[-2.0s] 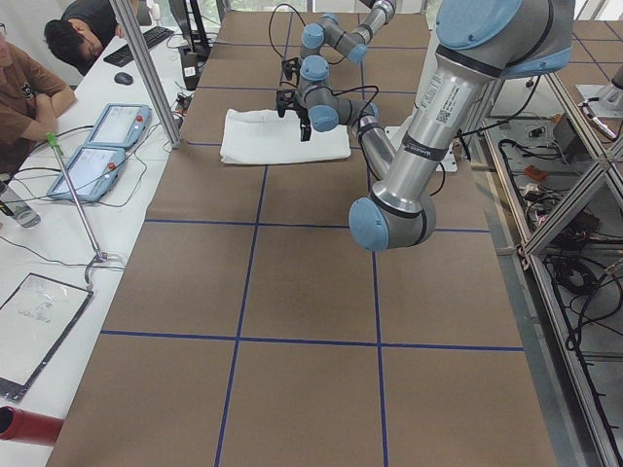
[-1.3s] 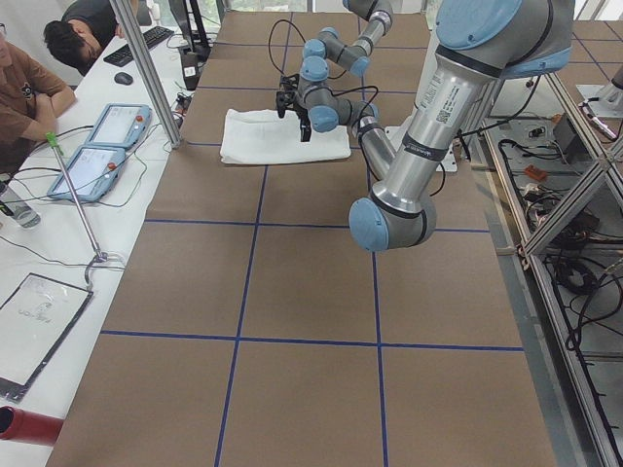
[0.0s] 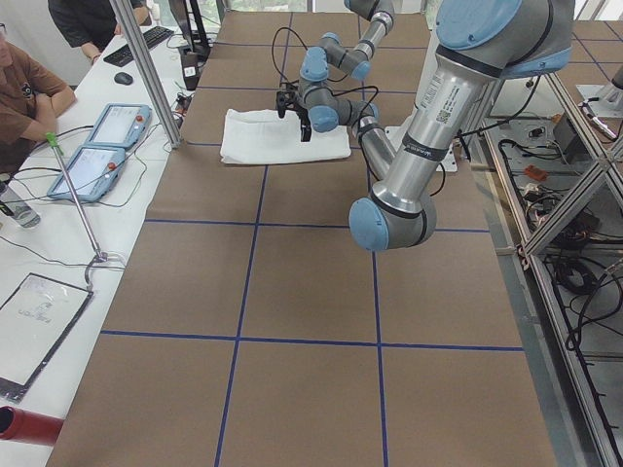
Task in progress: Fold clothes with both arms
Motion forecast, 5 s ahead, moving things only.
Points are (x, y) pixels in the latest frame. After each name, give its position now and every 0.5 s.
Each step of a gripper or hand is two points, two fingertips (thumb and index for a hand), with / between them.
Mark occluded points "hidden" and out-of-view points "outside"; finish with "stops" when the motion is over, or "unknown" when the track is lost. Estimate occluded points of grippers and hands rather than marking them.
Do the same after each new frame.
robot's left gripper: (303, 141)/(302, 120) (303, 141)/(302, 120) (304, 142)/(303, 121) (305, 141)/(303, 120) (306, 141)/(304, 120) (311, 139)/(308, 118) (338, 144)/(332, 125) (351, 156)/(344, 140) (348, 156)/(342, 142) stops
robot's right gripper: (310, 121)/(305, 108) (308, 118)/(304, 108) (307, 116)/(303, 105) (306, 113)/(302, 102) (304, 104)/(300, 93) (307, 98)/(301, 84) (312, 91)/(307, 79) (315, 88)/(311, 76) stops

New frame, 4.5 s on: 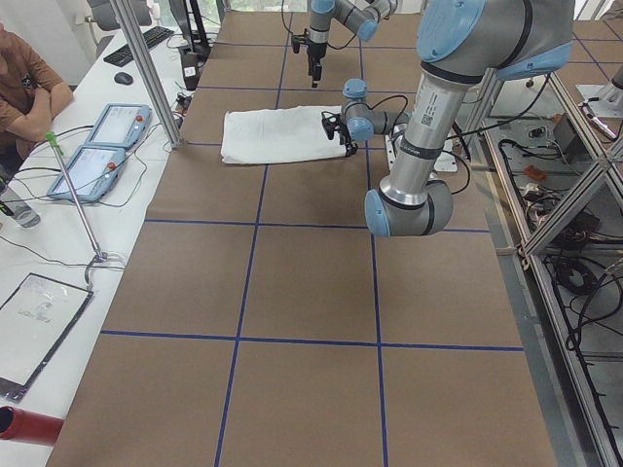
robot's right gripper: (315, 88)/(311, 76) (315, 88)/(311, 76) (315, 87)/(311, 76) (315, 88)/(312, 76) (321, 96)/(323, 85) (335, 111)/(342, 100) (336, 117)/(346, 106) (337, 121)/(347, 109) (339, 123)/(349, 111) stops

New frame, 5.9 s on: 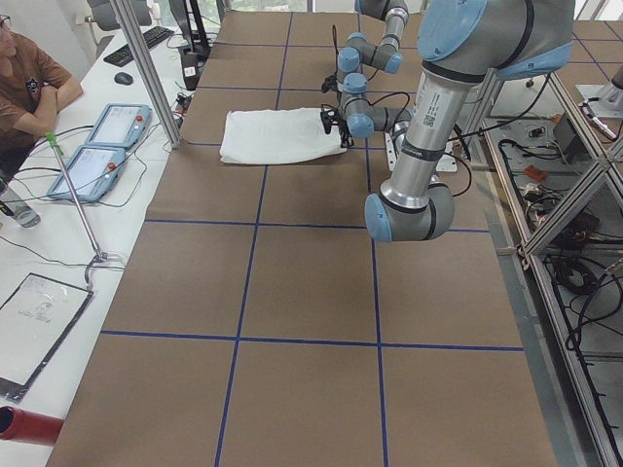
white cloth: (283, 136) (284, 136) (284, 135) (289, 136) (299, 138) (306, 140) (305, 142) (305, 144) (300, 146) (294, 148) (292, 149)
black keyboard: (138, 46) (138, 46) (138, 46) (140, 46) (143, 46) (146, 47) (149, 47) (153, 47) (151, 48) stops
human hand on the left: (45, 89)/(51, 86) (51, 85)/(59, 86) (58, 82)/(67, 86) (66, 81)/(75, 85) (74, 80)/(82, 85) (86, 80)/(92, 84) (104, 82)/(110, 82) (123, 84)/(128, 79) (128, 86)/(134, 80) stops
human hand on the right: outside outside outside outside outside (110, 60)/(121, 58) (127, 47)/(136, 44) (143, 34)/(151, 30) (141, 38)/(149, 32) (134, 47)/(141, 39) (132, 50)/(139, 42)
robot's left gripper: (343, 147)/(343, 147) (343, 148)/(343, 147) (343, 148)/(343, 147) (343, 147)/(343, 147) (350, 143)/(350, 143) (377, 136)/(376, 136) (374, 128)/(373, 127) (332, 118)/(332, 118) (297, 128)/(297, 128) (274, 139)/(273, 138) (266, 148)/(265, 147)
robot's right gripper: (341, 125)/(349, 114) (342, 124)/(346, 118) (342, 122)/(344, 120) (341, 120)/(341, 120) (349, 116)/(349, 116) (373, 114)/(373, 114) (361, 109)/(361, 109) (328, 101)/(328, 101) (300, 105)/(300, 105) (283, 115)/(283, 115) (278, 116)/(278, 116)

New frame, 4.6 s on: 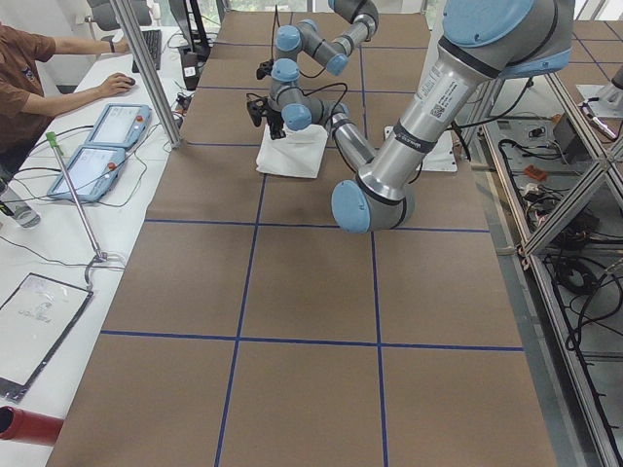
human hand on the left: (129, 88)/(135, 82) (130, 89)/(136, 83) (130, 91)/(137, 85) (126, 89)/(133, 82) (118, 84)/(123, 76) (58, 66)/(63, 64) (41, 73)/(47, 71) (48, 86)/(56, 83) stops
human hand on the right: (132, 49)/(139, 41) (132, 51)/(138, 42) (132, 53)/(138, 44) (131, 53)/(136, 43) (129, 53)/(132, 40) (73, 80)/(70, 79) outside outside outside outside outside
robot's left gripper: (271, 141)/(270, 141) (265, 148)/(265, 147) (262, 146)/(262, 145) (252, 152)/(244, 137) (251, 158)/(243, 138) (254, 166)/(248, 145) (255, 168)/(249, 147) stops
robot's right gripper: (281, 116)/(281, 116) (278, 116)/(278, 115) (276, 115)/(276, 114) (270, 117)/(279, 107) (282, 124)/(290, 113) (308, 134)/(307, 121) (318, 138)/(314, 129) (322, 139)/(316, 130) (326, 143)/(321, 135) (324, 141)/(321, 136) (321, 141)/(319, 136)

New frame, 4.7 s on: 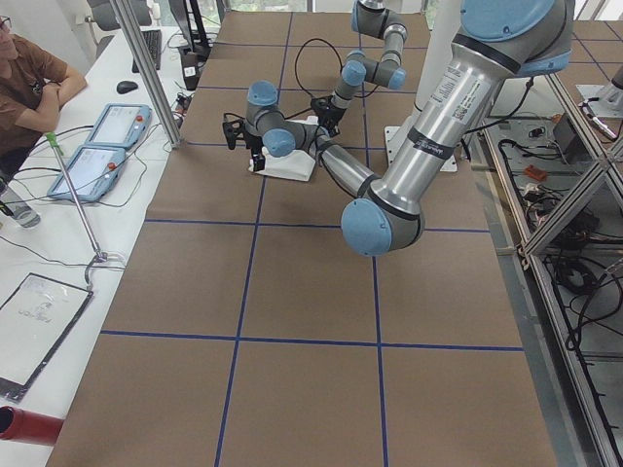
robot's left gripper: (256, 171)/(250, 150) (256, 171)/(250, 151) (256, 171)/(250, 150) (256, 167)/(250, 146) (255, 164)/(249, 143) (255, 165)/(249, 144) (254, 165)/(249, 144) (246, 188)/(248, 165) (231, 250)/(243, 226) (224, 327)/(243, 298) (226, 345)/(245, 314)
robot's right gripper: (322, 141)/(319, 136) (321, 140)/(319, 137) (316, 136)/(316, 136) (291, 118)/(291, 118) (268, 109)/(268, 109) (265, 115)/(264, 111) (260, 106)/(257, 92) (252, 66)/(250, 54) (264, 21)/(261, 11) (288, 4)/outside (300, 7)/outside

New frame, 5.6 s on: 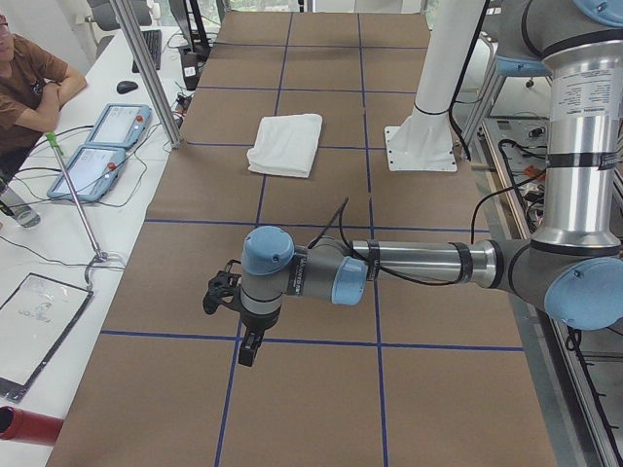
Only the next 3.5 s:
robot's left gripper: (250, 359)/(263, 324) (264, 350)/(274, 315) (271, 348)/(280, 314) stops

